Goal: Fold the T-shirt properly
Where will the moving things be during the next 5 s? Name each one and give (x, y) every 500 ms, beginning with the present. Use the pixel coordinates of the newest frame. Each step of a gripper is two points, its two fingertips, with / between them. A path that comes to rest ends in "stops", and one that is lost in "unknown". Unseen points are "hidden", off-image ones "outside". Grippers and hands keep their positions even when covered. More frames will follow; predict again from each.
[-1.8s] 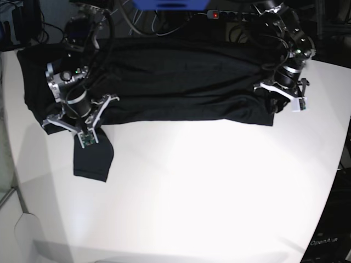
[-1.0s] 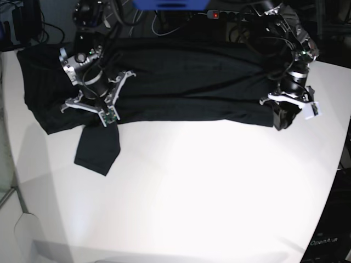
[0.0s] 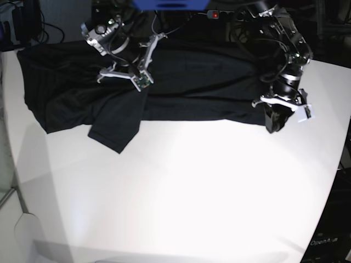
robot's left gripper: (273, 130)/(268, 131) (273, 128)/(268, 129) (270, 124)/(265, 125) (270, 125)/(265, 126) (270, 125)/(265, 126) (270, 124)/(265, 125) (270, 124)/(265, 125) (270, 125)/(265, 126) (268, 123)/(263, 124) stops
robot's right gripper: (153, 77)/(152, 78) (160, 65)/(159, 66) (147, 70)/(140, 74) (138, 87)/(130, 91) (130, 127)/(122, 130) (124, 127)/(117, 129) (111, 132)/(104, 133) (117, 130)/(115, 130) (117, 124)/(116, 124) (151, 112)/(150, 113) (182, 97)/(180, 98)

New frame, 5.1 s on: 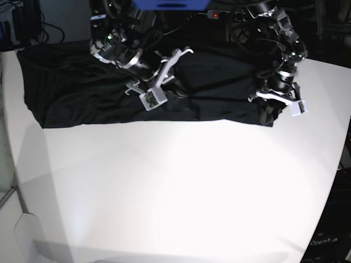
black T-shirt: (149, 82) (149, 82) (149, 82) (150, 85) (152, 87) (154, 91) stops
robot's left gripper: (267, 121)/(262, 123) (267, 121)/(262, 123) (266, 121)/(261, 123) (273, 117)/(269, 119) (284, 115)/(279, 117) (298, 108)/(292, 109) (316, 88)/(310, 87) (311, 86)/(305, 84) (303, 107)/(297, 106) (301, 104)/(292, 103) (296, 106)/(283, 105)
robot's right gripper: (189, 94)/(188, 95) (202, 86)/(200, 87) (186, 100)/(178, 103) (140, 96)/(138, 97) (131, 105)/(129, 106) (136, 115)/(134, 115) stops

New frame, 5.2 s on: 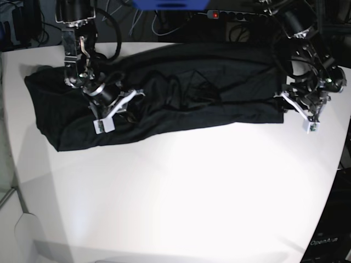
black T-shirt: (155, 93) (156, 94) (160, 95) (160, 95) (162, 97) (163, 100) (163, 104) (163, 106) stops
robot's left gripper: (294, 109)/(280, 108) (284, 110)/(282, 110) (294, 103)/(292, 102) (293, 99)/(290, 99) (300, 93)/(298, 92) (295, 105)/(293, 104) (290, 108)/(288, 107) (293, 102)/(291, 101) (300, 96)/(298, 95) (303, 104)/(300, 103) (298, 100)/(296, 99)
robot's right gripper: (138, 115)/(136, 116) (139, 117)/(137, 117) (141, 117)/(139, 118) (141, 117)/(139, 118) (144, 120)/(142, 120) (144, 125)/(143, 125) (144, 135)/(142, 135) (144, 139)/(142, 139) stops

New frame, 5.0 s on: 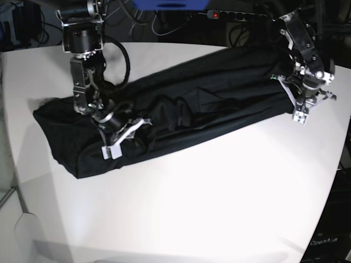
black T-shirt: (163, 107) (163, 107) (162, 108) (162, 108) (162, 108) (163, 108) (163, 108) (163, 108) (163, 110) (163, 115) (163, 116)
robot's left gripper: (298, 100)/(296, 99) (290, 100)/(287, 99) (289, 102)/(287, 101) (301, 109)/(282, 101) (301, 110)/(282, 101) (313, 107)/(293, 102) (317, 97)/(297, 96) (309, 103)/(303, 103) (287, 104)/(287, 104) (285, 124)/(285, 124) (296, 110)/(296, 110)

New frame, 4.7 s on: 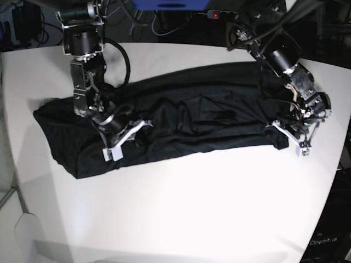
robot's left gripper: (281, 130)/(281, 130) (302, 119)/(302, 119) (306, 106)/(306, 106) (310, 112)/(310, 112) (311, 115)/(309, 115) (323, 120)/(302, 123) (307, 125)/(289, 131) (305, 126)/(288, 131) (295, 134)/(281, 138) (286, 132)/(285, 132) (295, 127)/(294, 128)

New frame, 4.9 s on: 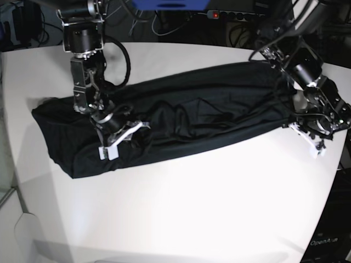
robot's left gripper: (292, 124)/(291, 124) (296, 129)/(295, 129) (292, 129)/(291, 129) (292, 128)/(291, 128) (292, 127)/(291, 127) (292, 127)/(291, 127) (292, 125)/(291, 125) (292, 123)/(291, 123) (292, 123)/(291, 124) (300, 131)/(299, 131) (296, 130)/(295, 130)
robot's right gripper: (140, 140)/(138, 140) (136, 135)/(133, 135) (116, 140)/(109, 140) (102, 168)/(93, 168) (76, 175)/(65, 174) (80, 178)/(64, 180) (75, 179)/(57, 181) (82, 173)/(66, 175) (77, 173)/(75, 173) (70, 175)/(69, 175) (62, 173)/(60, 173)

